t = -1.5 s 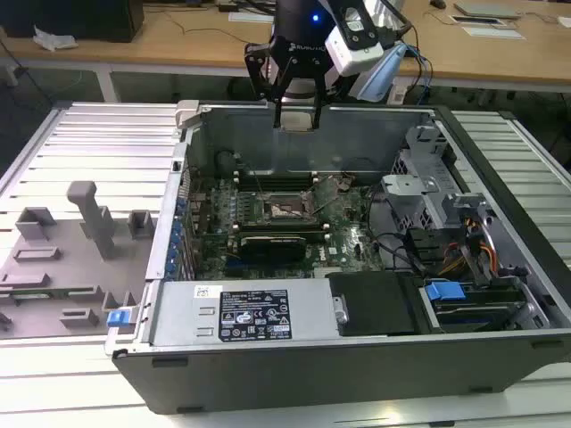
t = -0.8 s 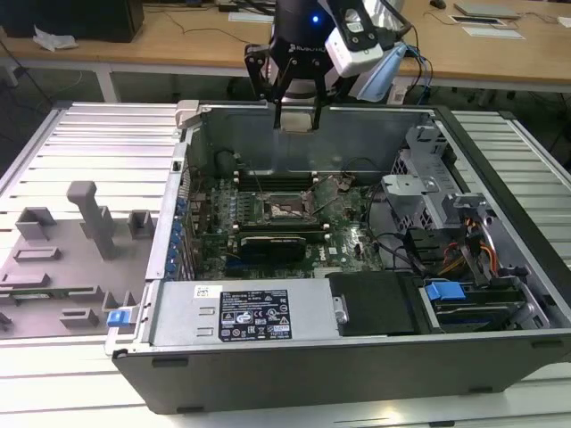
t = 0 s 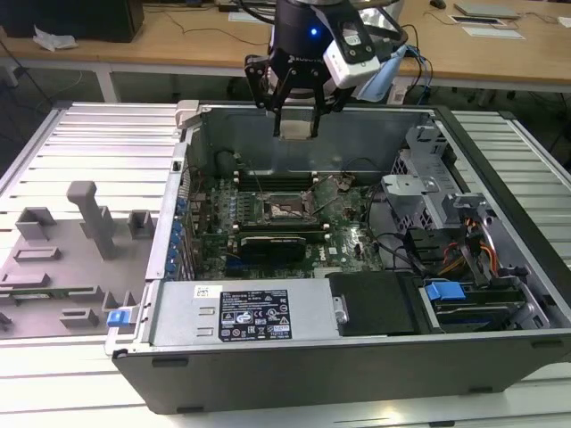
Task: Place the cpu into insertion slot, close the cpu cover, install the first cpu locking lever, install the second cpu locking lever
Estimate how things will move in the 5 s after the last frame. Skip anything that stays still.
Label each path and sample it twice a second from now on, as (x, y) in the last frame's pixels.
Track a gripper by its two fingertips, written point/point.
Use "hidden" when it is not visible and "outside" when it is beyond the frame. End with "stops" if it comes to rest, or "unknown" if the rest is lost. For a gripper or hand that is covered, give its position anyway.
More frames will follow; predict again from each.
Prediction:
silver CPU chip: (295, 130) (294, 141) (293, 152) (293, 156) (294, 159) (294, 161) (294, 163) (294, 164) (294, 166) (294, 169) (294, 171)
gripper: (310, 137)/(279, 136) (309, 148)/(278, 147) (308, 157)/(278, 155) (307, 162)/(278, 160) (308, 165)/(279, 161) (309, 167)/(280, 161) (309, 169)/(282, 161) (310, 172)/(283, 162) (310, 175)/(285, 163) (310, 178)/(287, 164) (309, 181)/(289, 166)

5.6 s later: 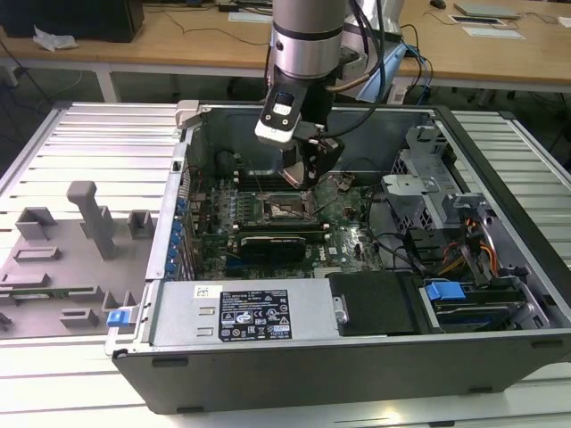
silver CPU chip: (294, 175) (295, 178) (295, 181) (295, 184) (294, 186) (293, 186) (293, 186) (291, 188) (290, 190) (289, 193) (288, 196)
gripper: (308, 185)/(291, 169) (308, 189)/(292, 172) (306, 194)/(294, 176) (305, 197)/(296, 178) (304, 199)/(296, 180) (301, 200)/(294, 181) (299, 199)/(292, 181) (296, 202)/(292, 183) (294, 204)/(290, 185) (292, 207)/(290, 188) (289, 208)/(287, 190)

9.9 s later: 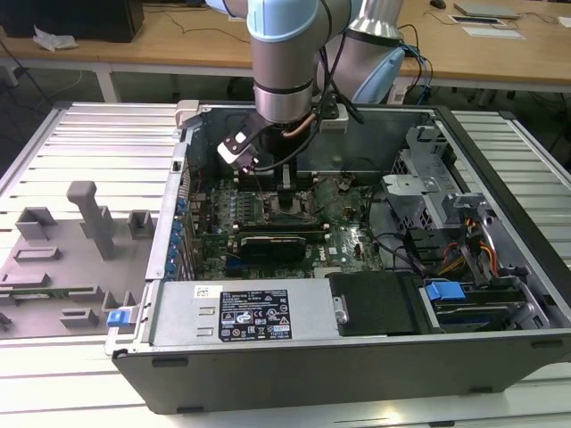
gripper: (286, 208)/(286, 198) (286, 203)/(286, 202) (286, 203)/(286, 203) (287, 198)/(287, 198) (287, 193)/(287, 193) (287, 190)/(287, 190) (287, 190)/(287, 190) (287, 190)/(287, 189) (288, 189)/(288, 189) (289, 183)/(289, 183) (292, 179)/(292, 179)

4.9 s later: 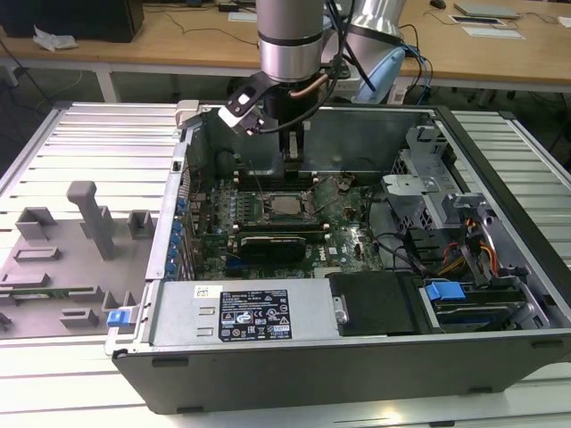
gripper: (291, 179)/(291, 179) (300, 179)/(300, 179) (311, 180)/(311, 179) (322, 180)/(322, 180) (339, 180)/(339, 180) (347, 180)/(347, 180) (348, 184)/(348, 184) (347, 188)/(347, 188) (346, 191)/(345, 191) (341, 190)/(341, 190) (335, 189)/(335, 188)

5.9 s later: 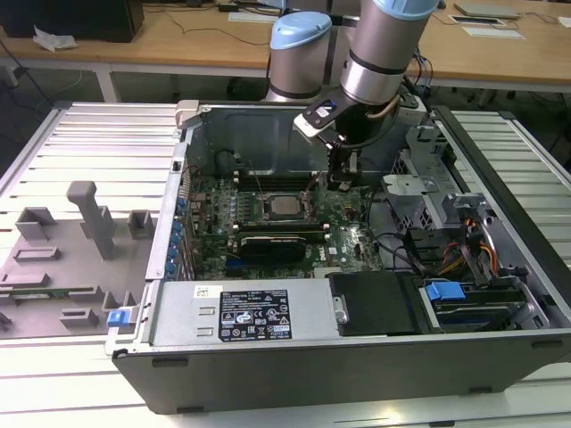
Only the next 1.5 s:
metal CPU socket cover: (315, 192) (310, 191) (305, 190) (302, 190)
gripper: (330, 188)/(330, 188) (323, 187)/(323, 187) (317, 187)/(316, 187) (312, 187)/(311, 187)

